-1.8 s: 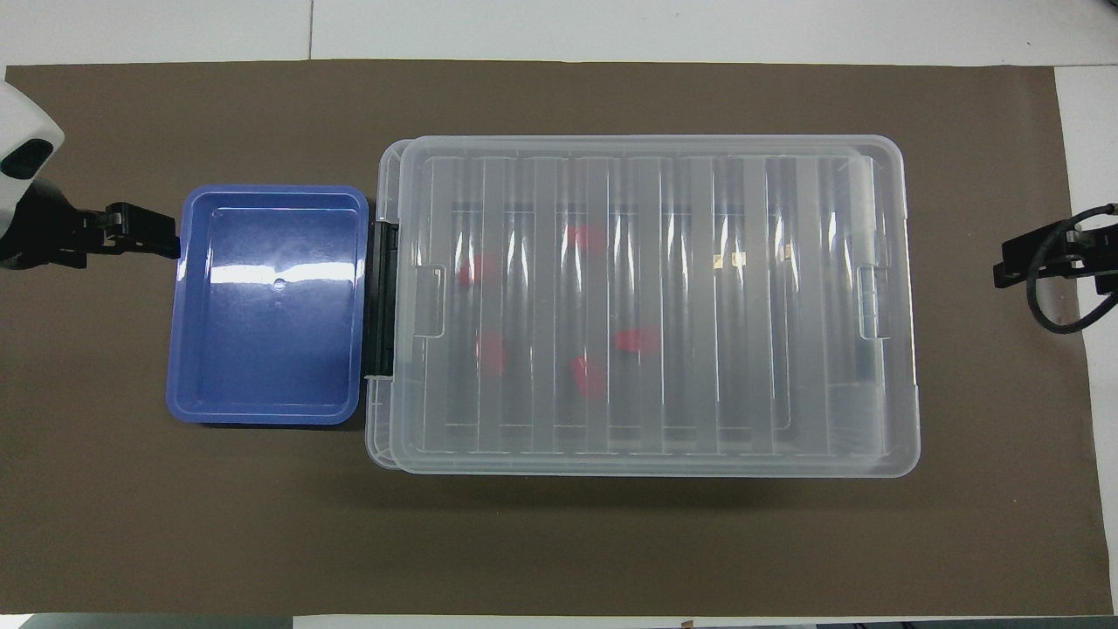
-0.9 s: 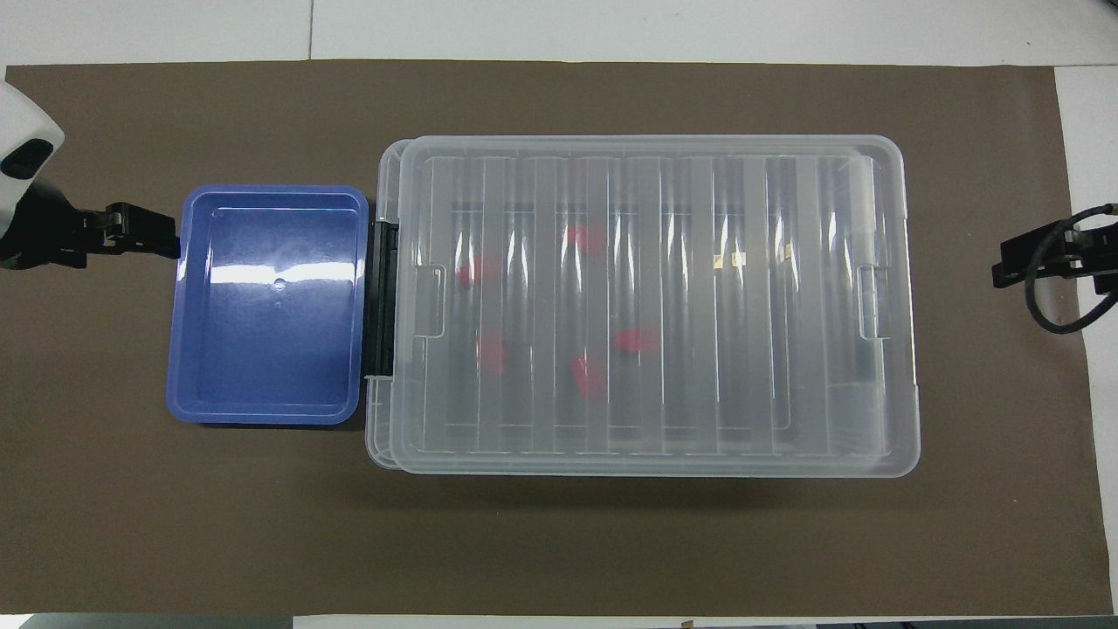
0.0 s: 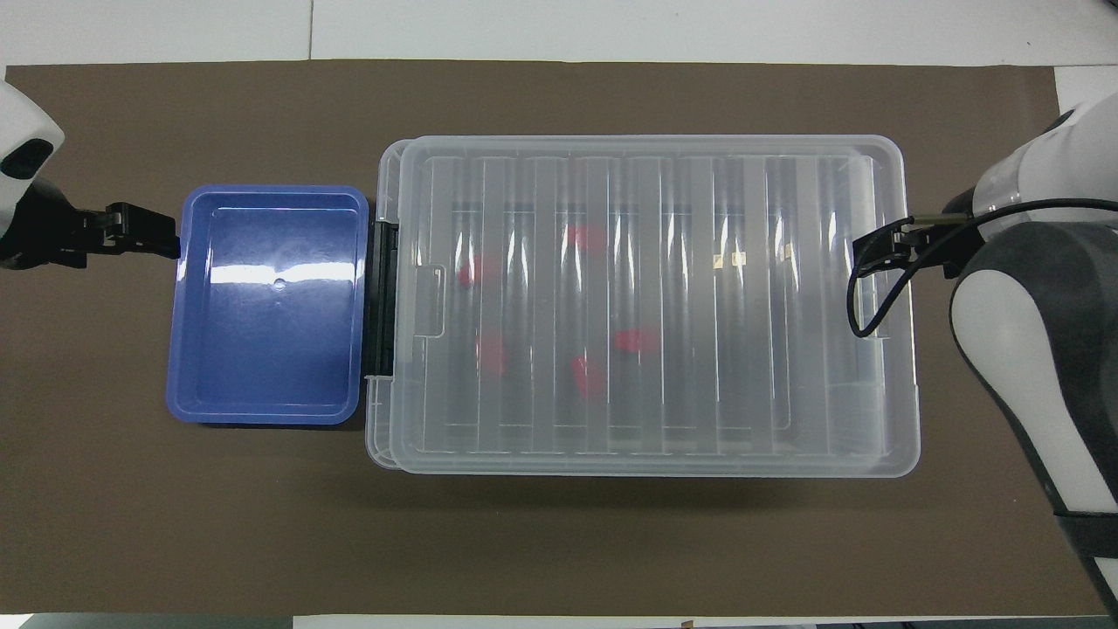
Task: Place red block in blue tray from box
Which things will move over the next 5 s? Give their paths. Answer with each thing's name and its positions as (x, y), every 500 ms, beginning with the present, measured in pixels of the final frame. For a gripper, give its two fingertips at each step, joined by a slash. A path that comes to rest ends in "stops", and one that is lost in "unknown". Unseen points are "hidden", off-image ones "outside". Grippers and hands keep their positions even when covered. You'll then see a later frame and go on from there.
clear plastic box lid: (653, 306) (653, 306) (653, 306) (655, 306) (688, 306) (711, 306) (733, 307) (748, 308) stops
robot's left gripper: (166, 244)/(77, 254) (166, 244)/(77, 254) (166, 244)/(77, 254) (166, 244)/(77, 254) (166, 245)/(77, 255) (168, 245)/(79, 255) (172, 246)/(83, 256) (183, 247)/(94, 255) (224, 249)/(137, 255) (238, 247)/(152, 253) (255, 243)/(169, 249)
robot's right gripper: (947, 270)/(866, 269) (933, 297)/(856, 296) (946, 311)/(871, 309) (968, 312)/(894, 310) (1001, 311)/(928, 313) (1035, 313)/(962, 315) (1065, 309)/(992, 314) (1099, 313)/(1025, 320) (1107, 308)/(1032, 315) (1077, 306)/(1000, 305) (1058, 314)/(982, 312)

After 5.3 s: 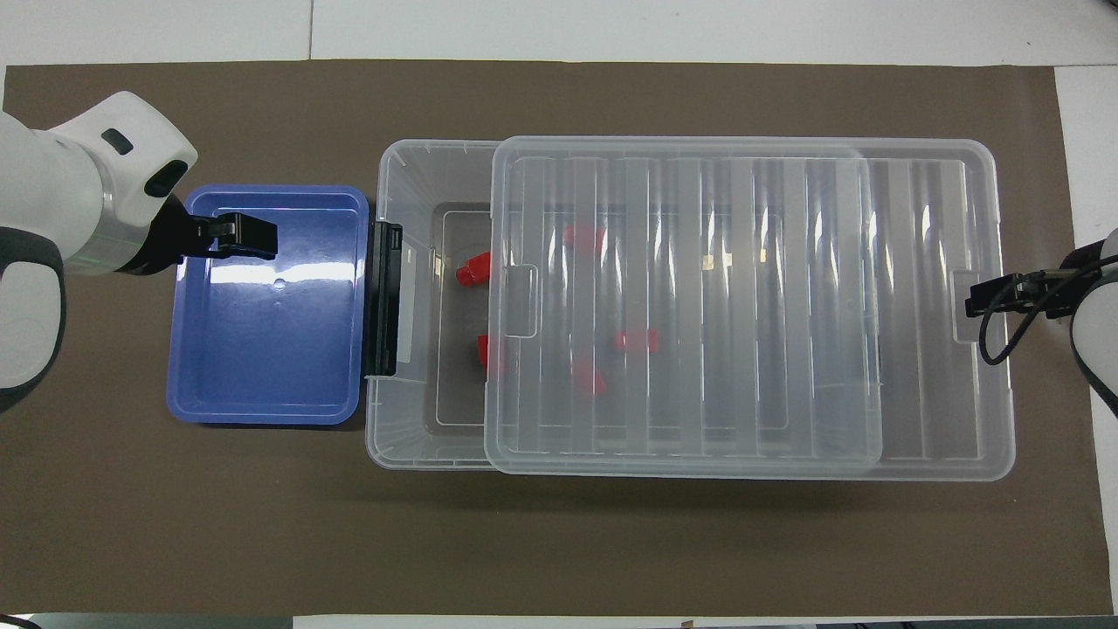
clear plastic box lid: (748, 308) (751, 308) (768, 308) (790, 308) (804, 309) (814, 309) stops
red block: (491, 355) (491, 355) (491, 355) (491, 355) (491, 355) (491, 355) (491, 355) hidden hidden (470, 347) (382, 326)
robot's left gripper: (262, 244)/(177, 250) (295, 249)/(210, 256) (346, 258)/(264, 268) (416, 280)/(338, 294) (474, 306)/(405, 323) (498, 315)/(434, 333) (512, 321)/(454, 338) (521, 329)/(466, 344) (506, 337)/(484, 343) (488, 333)/(463, 340) (412, 310)/(385, 320)
robot's right gripper: (1050, 312)/(975, 310) (1044, 307)/(971, 309) (1081, 301)/(1006, 310) (1108, 301)/(1032, 313) outside/(1045, 315) outside/(1061, 318) outside/(1062, 316) outside/(1038, 282) (1083, 258)/(995, 271) (1072, 267)/(983, 275) (1072, 267)/(982, 274)

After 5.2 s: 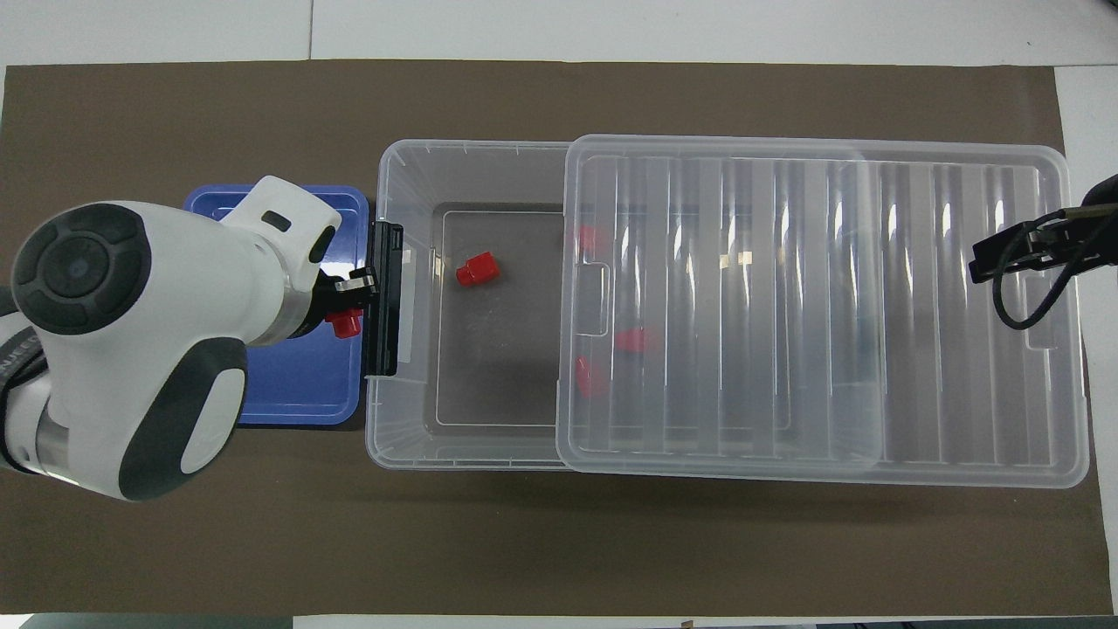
clear plastic box lid: (819, 309) (819, 309) (819, 309) (819, 309) (819, 309) (819, 309) (808, 309) (772, 308) (743, 308) (713, 306) (697, 306)
red block: (344, 316) (279, 299) (278, 305) (261, 303) stops
robot's left gripper: (357, 295)/(329, 303) (291, 281)/(265, 285) (290, 293)/(267, 294) (291, 294)/(252, 296) (274, 267)/(208, 272) (209, 249)/(129, 257) (163, 239)/(72, 254) (162, 248)/(70, 262) stops
robot's right gripper: (1071, 267)/(982, 274) (1072, 267)/(982, 274) (1073, 267)/(983, 274) (1109, 255)/(1071, 261) outside (1097, 298)/(1097, 298) (1071, 299)/(1071, 299) (1030, 298)/(1029, 298) (994, 298)/(994, 298) (963, 295)/(962, 295) (948, 296)/(948, 296)

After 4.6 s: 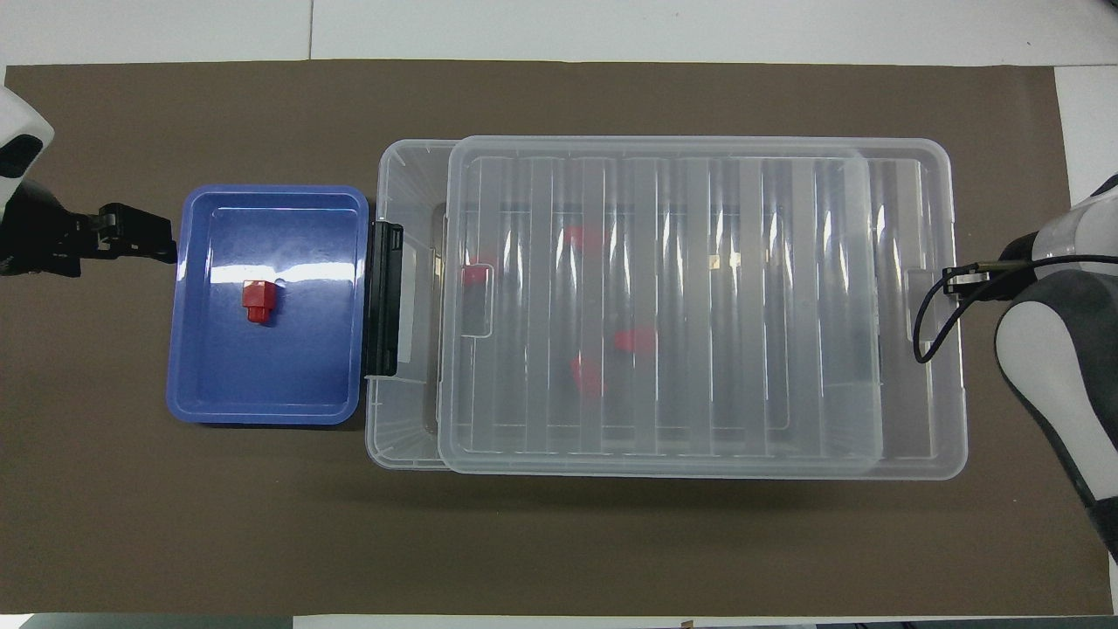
clear plastic box lid: (702, 306) (696, 306) (670, 306) (669, 306) (659, 306) (648, 306) stops
robot's right gripper: (957, 296)/(957, 296) (944, 296)/(943, 296) (925, 296)/(924, 296) (923, 296)/(922, 296) (920, 295)/(919, 295) (901, 295)/(901, 295) (911, 301)/(910, 301) (972, 291)/(971, 291) (1020, 277)/(998, 275) (1068, 273)/(974, 266) (1066, 270)/(970, 263)

